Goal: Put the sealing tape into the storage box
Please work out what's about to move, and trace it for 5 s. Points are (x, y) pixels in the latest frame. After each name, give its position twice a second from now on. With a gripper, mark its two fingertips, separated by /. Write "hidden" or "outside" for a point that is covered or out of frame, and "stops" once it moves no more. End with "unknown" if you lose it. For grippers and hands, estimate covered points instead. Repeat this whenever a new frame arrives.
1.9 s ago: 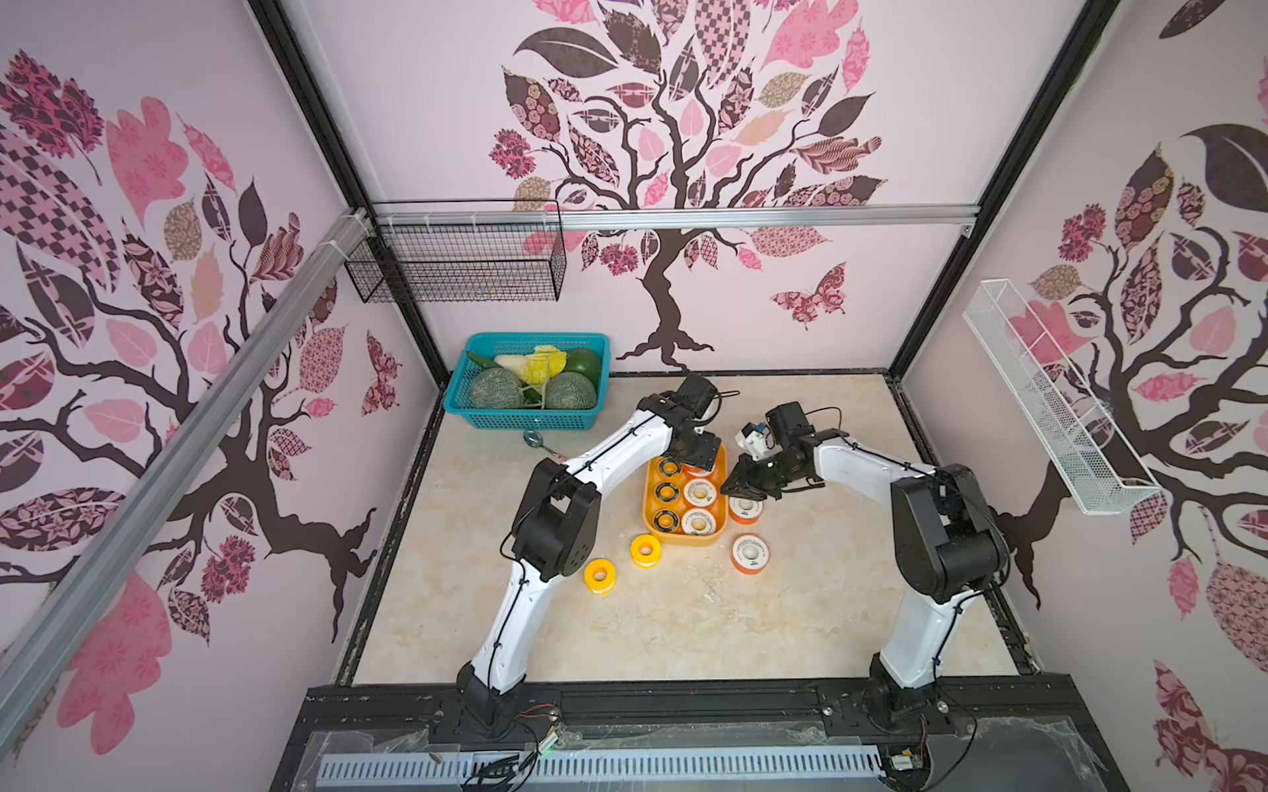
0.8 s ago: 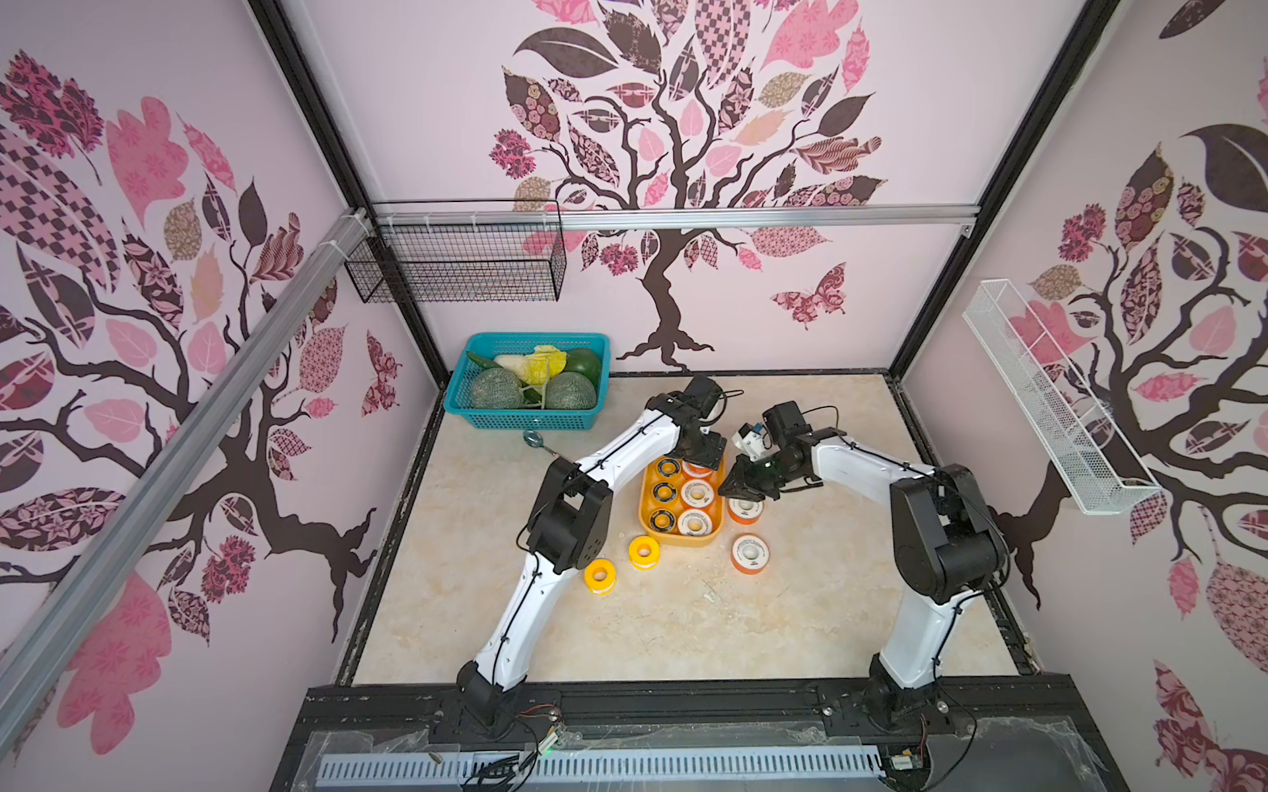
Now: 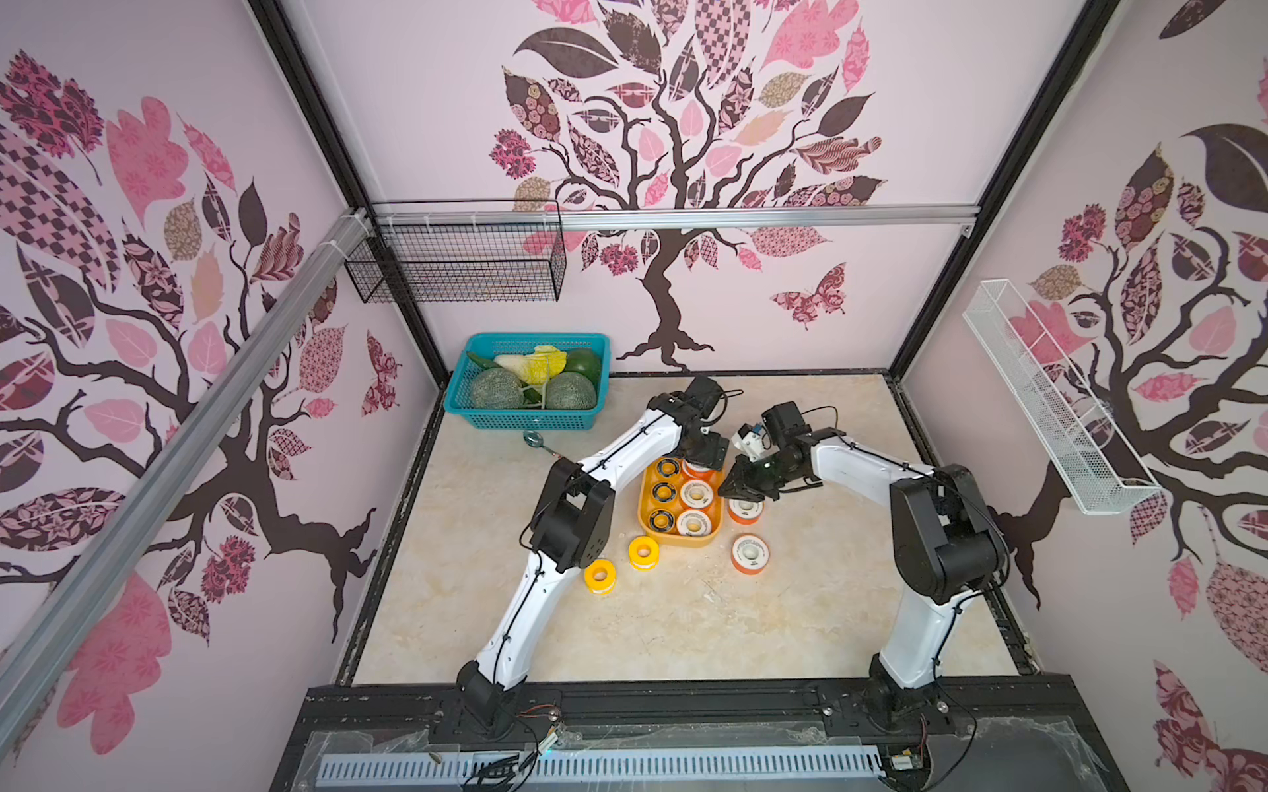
robot's left gripper: (681, 450)/(717, 460) (680, 447)/(718, 456) (653, 437)/(694, 445) (601, 461)/(642, 461) (597, 464)/(639, 464) (597, 462)/(639, 463) (597, 463)/(639, 463) (597, 465)/(639, 465) (602, 471)/(641, 470) (624, 483)/(648, 480) (635, 487)/(644, 486)
robot's right gripper: (717, 493)/(722, 495) (715, 491)/(723, 494) (721, 473)/(739, 478) (735, 485)/(761, 488) (735, 500)/(773, 498) (727, 506)/(766, 501) (725, 507)/(764, 501) (728, 511)/(761, 505) (728, 508)/(759, 504) (739, 500)/(770, 498) (740, 496)/(772, 494)

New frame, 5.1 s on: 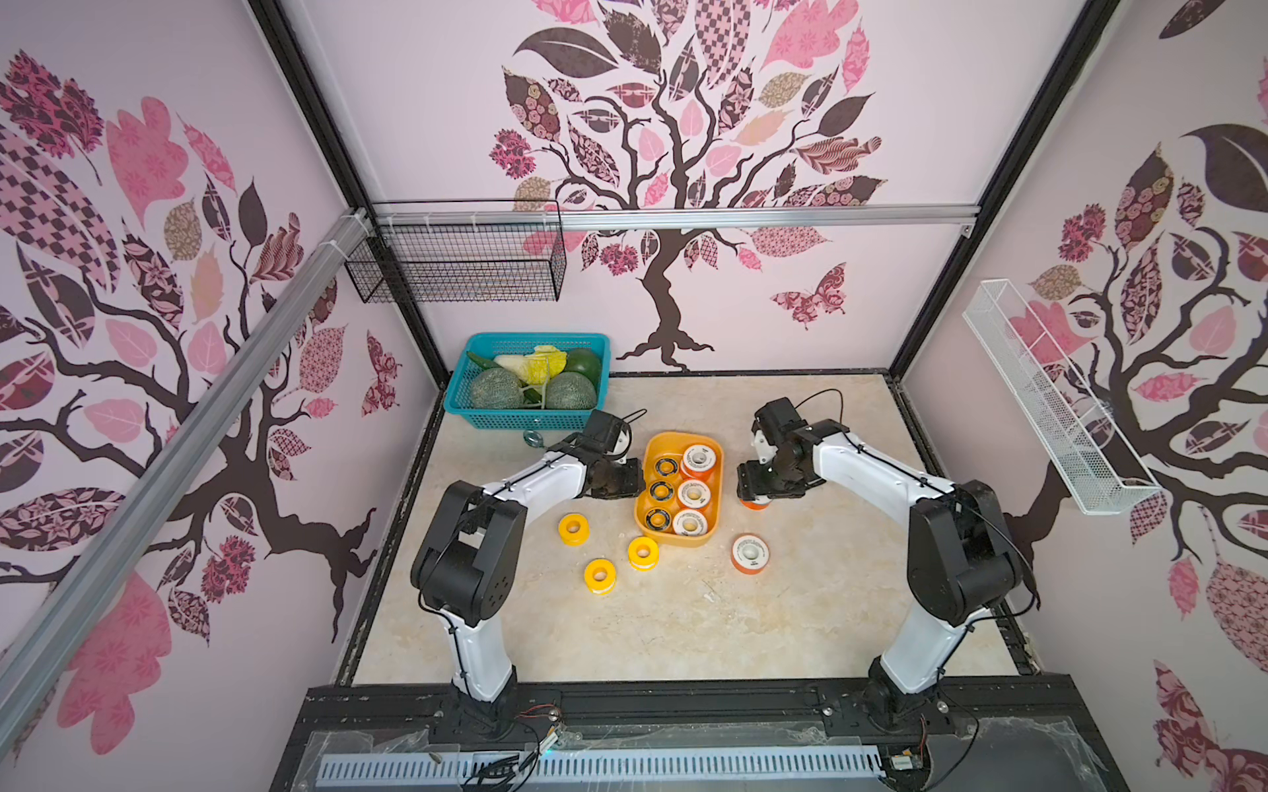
orange and white tape roll: (755, 493) (732, 485) (710, 487) stops
robot's right gripper: (740, 493)/(772, 492) (723, 485)/(753, 483) (694, 486)/(723, 477) (685, 498)/(714, 486) (685, 503)/(714, 491) (686, 499)/(715, 487) (686, 500)/(715, 488) (686, 497)/(718, 485) (685, 497)/(719, 484) (690, 482)/(725, 473) (729, 491)/(765, 488)

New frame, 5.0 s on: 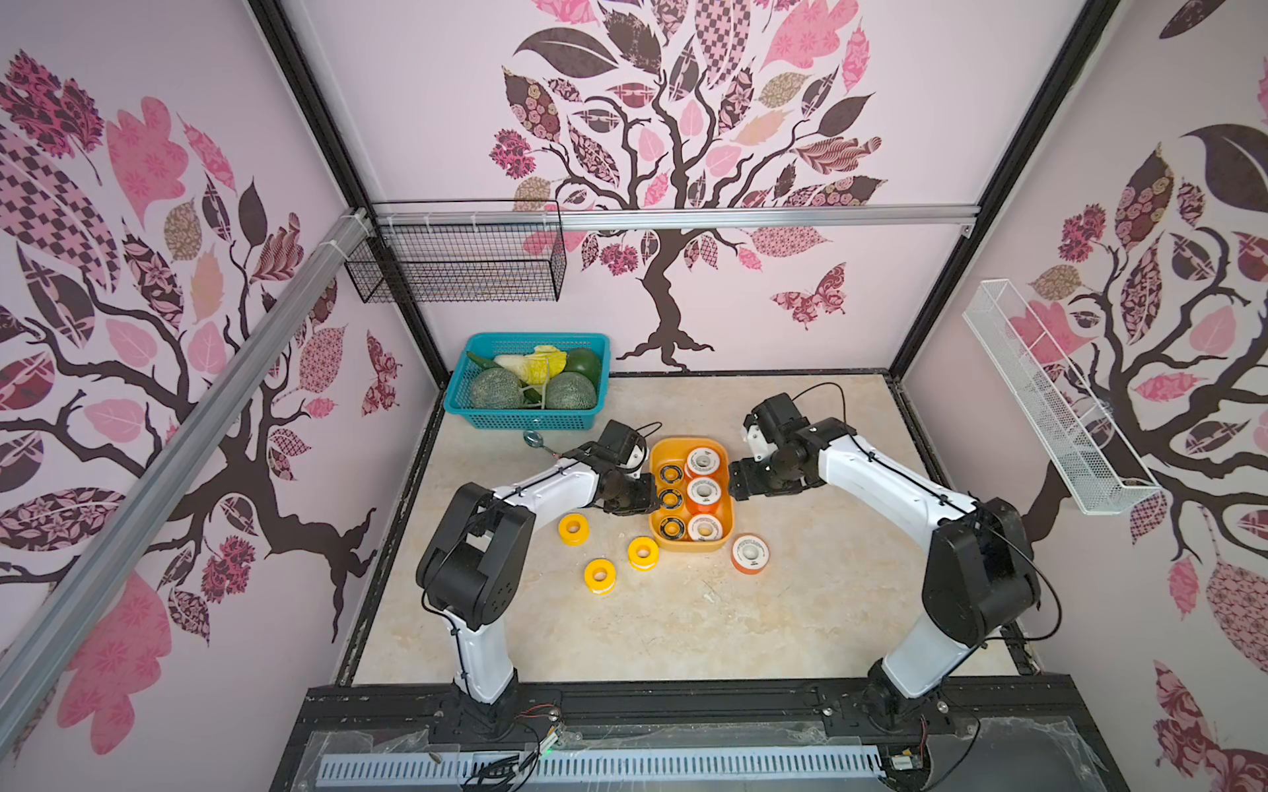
orange and white tape roll: (749, 554) (749, 554) (749, 554) (749, 554) (749, 554) (752, 552) (761, 547) (769, 537) (734, 513) (709, 514) (709, 518)
robot's right gripper: (729, 491)/(765, 487) (740, 550)/(780, 543) (735, 566)/(777, 556) (733, 568)/(774, 556) (730, 563)/(768, 552) (731, 561)/(766, 551) (738, 557)/(773, 548) (751, 539)/(787, 534) (714, 507)/(746, 499) (689, 518)/(719, 506) (691, 525)/(721, 511)

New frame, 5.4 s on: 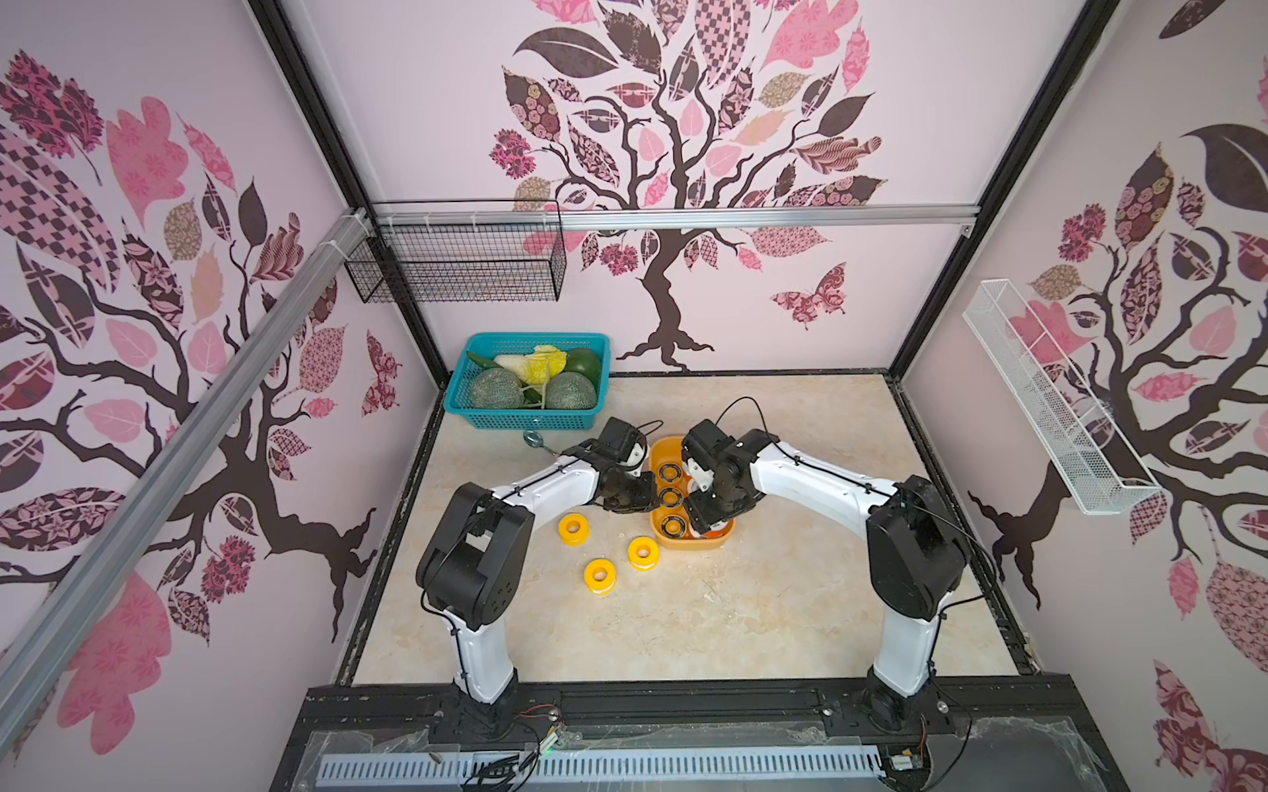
robot's left gripper: (652, 505)/(659, 505) (652, 505)/(659, 505) (652, 505)/(659, 505) (652, 505)/(659, 505) (653, 506)/(660, 505) (645, 494)/(669, 493) (578, 486)/(612, 481) (552, 511)/(593, 504) (554, 521)/(594, 515) stops
robot's right gripper: (694, 527)/(724, 512) (694, 528)/(724, 511) (694, 528)/(727, 510) (695, 526)/(728, 508) (694, 524)/(728, 506) (707, 487)/(742, 483) (715, 489)/(747, 490) (719, 493)/(747, 495) stops

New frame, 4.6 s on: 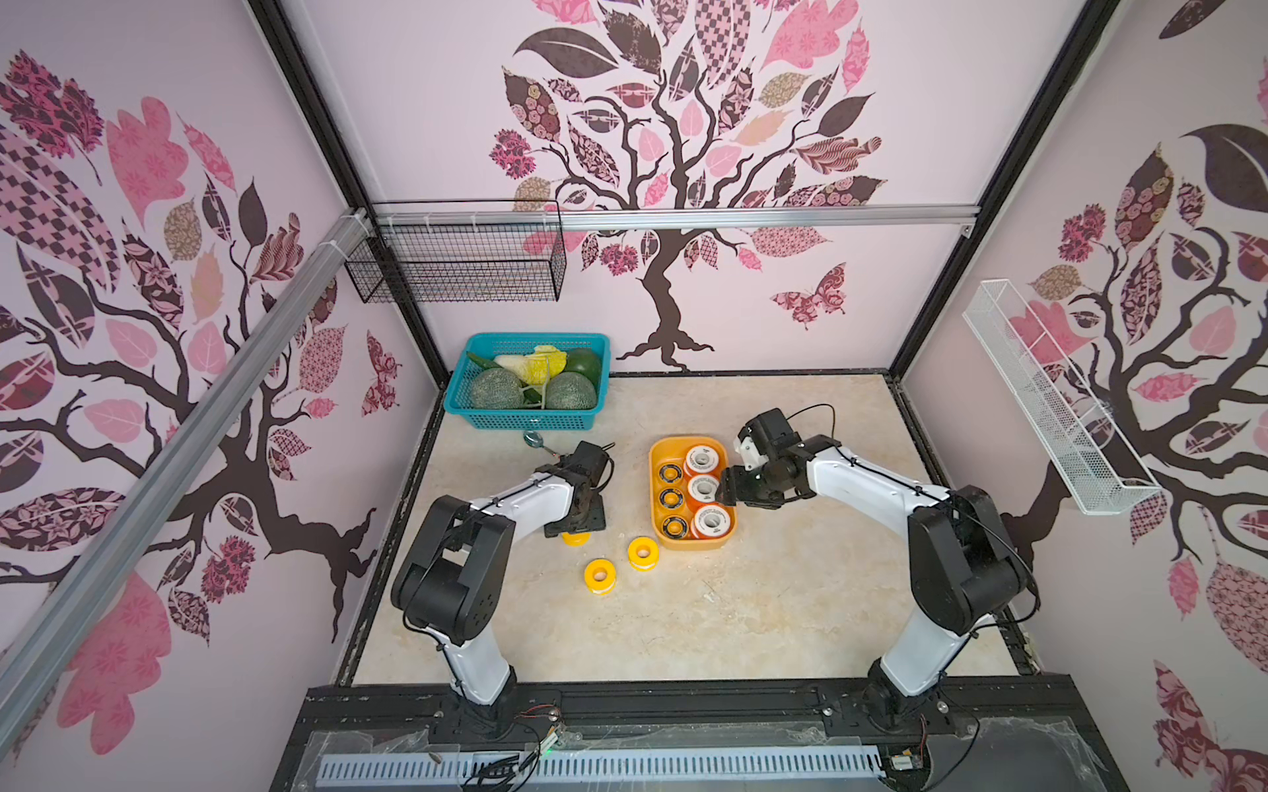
yellow tape roll: (573, 529) (575, 531) (576, 531) (581, 519) (592, 500) (612, 483) (634, 473) (652, 467) (666, 465) stops
robot's left gripper: (559, 525)/(592, 521) (562, 525)/(589, 521) (563, 524)/(589, 520) (567, 513)/(593, 510) (577, 494)/(604, 491) (598, 475)/(625, 474) (623, 463)/(649, 464) (642, 458)/(667, 460) (653, 454)/(678, 457) stops

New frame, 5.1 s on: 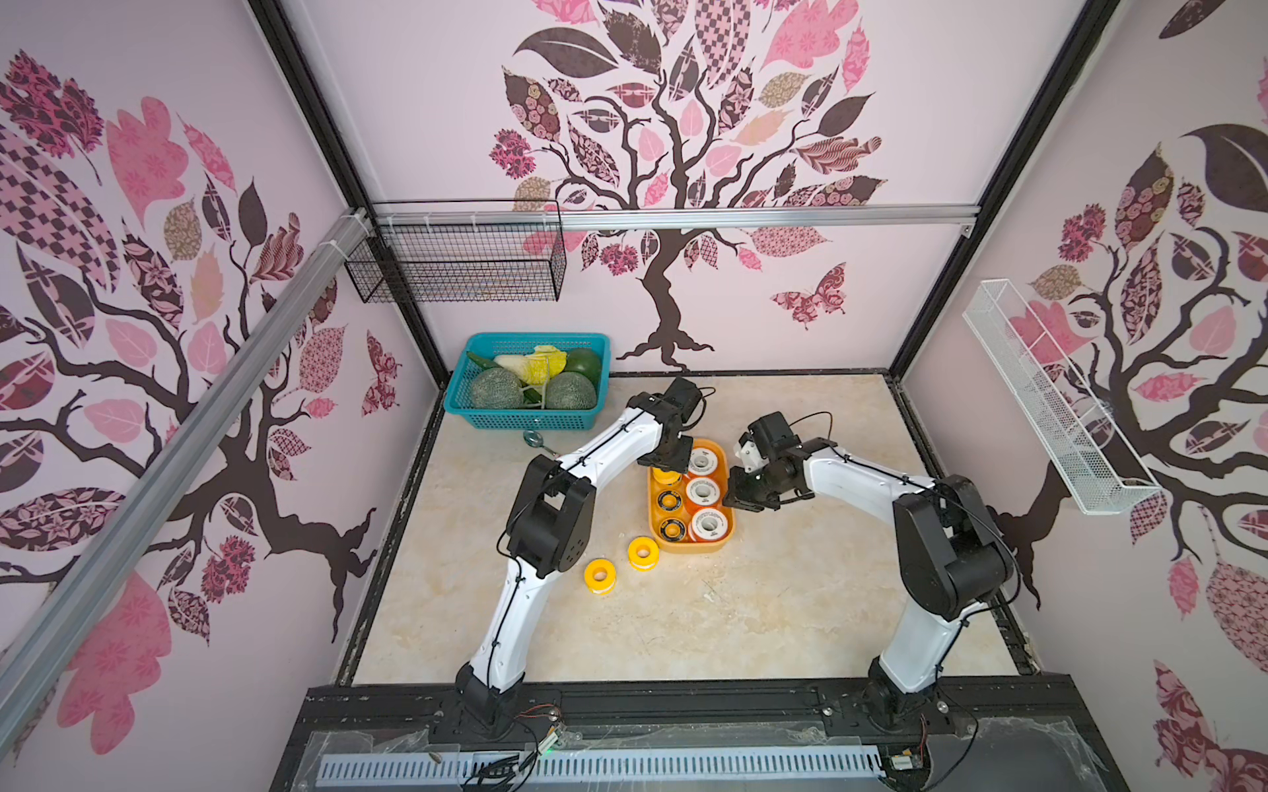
robot's left gripper: (654, 459)/(678, 464) (654, 458)/(679, 463) (655, 456)/(681, 461) (654, 457)/(683, 462) (655, 456)/(684, 462) (646, 433)/(678, 438) (598, 496)/(632, 501) (572, 562)/(609, 564) (578, 576)/(617, 579) stops

